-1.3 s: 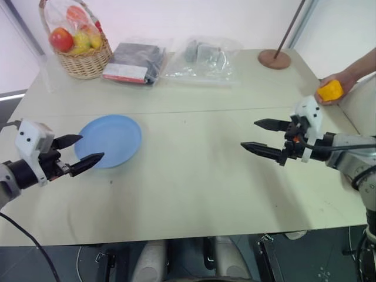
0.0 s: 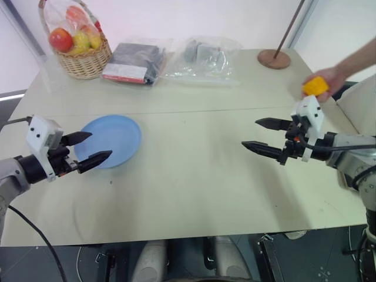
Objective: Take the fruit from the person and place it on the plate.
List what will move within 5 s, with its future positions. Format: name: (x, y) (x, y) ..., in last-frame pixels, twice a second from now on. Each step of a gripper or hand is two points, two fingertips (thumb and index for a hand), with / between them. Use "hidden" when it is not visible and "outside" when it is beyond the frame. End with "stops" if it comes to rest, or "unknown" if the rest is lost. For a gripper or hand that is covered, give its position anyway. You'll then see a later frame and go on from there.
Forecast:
yellow bell pepper: (316, 86) (250, 72) (197, 62) (185, 60) (185, 63) (186, 64) (184, 62) (182, 60) (145, 91) (109, 123) (121, 133)
left gripper: (92, 133)/(113, 151) (96, 132)/(116, 149) (99, 130)/(120, 147) (102, 129)/(123, 146) (105, 127)/(125, 145) (106, 127)/(126, 145) (105, 126)/(125, 144) (105, 127)/(125, 145) (75, 131)/(100, 147) (44, 136)/(75, 150) (44, 136)/(76, 150)
right gripper: (255, 122)/(241, 142) (247, 109)/(231, 128) (236, 94)/(218, 110) (220, 83)/(204, 94) (202, 72)/(191, 75) (186, 61)/(175, 59) (178, 63)/(168, 62) (179, 63)/(172, 62) (143, 91)/(136, 96) (107, 119)/(100, 130) (120, 127)/(115, 140)
hand on the left: (303, 83)/(305, 96) (248, 62)/(239, 83) (201, 51)/(185, 75) (193, 51)/(172, 74) (197, 55)/(173, 76) (199, 57)/(175, 78) (197, 56)/(172, 78) (194, 53)/(169, 76) (259, 75)/(245, 83) (323, 96)/(321, 90) (322, 96)/(320, 89)
hand on the right: outside outside outside outside (351, 175)/(354, 153) (350, 175)/(354, 153) (350, 175)/(354, 153) (350, 175)/(354, 153) (350, 175)/(358, 151) (351, 176)/(363, 149) (363, 180)/(360, 150)

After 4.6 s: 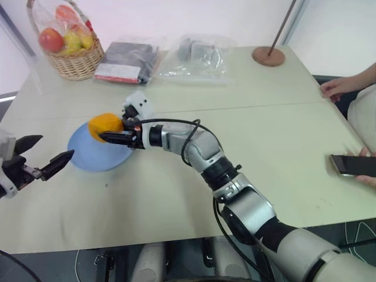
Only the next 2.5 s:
yellow bell pepper: (106, 127) (125, 135) (123, 135) (113, 135) (123, 139) (122, 141)
left gripper: (43, 136)/(75, 150) (44, 136)/(76, 150) (45, 135)/(76, 149) (48, 135)/(79, 149) (55, 141)/(85, 155) (68, 146)/(92, 163)
right gripper: (106, 122)/(98, 135) (124, 129)/(119, 142) (122, 129)/(117, 142) (115, 125)/(104, 145) (115, 123)/(97, 143) (189, 112)/(180, 137)
hand on the right: (355, 178)/(363, 149) (364, 180)/(360, 150) (360, 176)/(358, 150) (359, 176)/(358, 150) (359, 176)/(358, 150) (362, 168)/(371, 152)

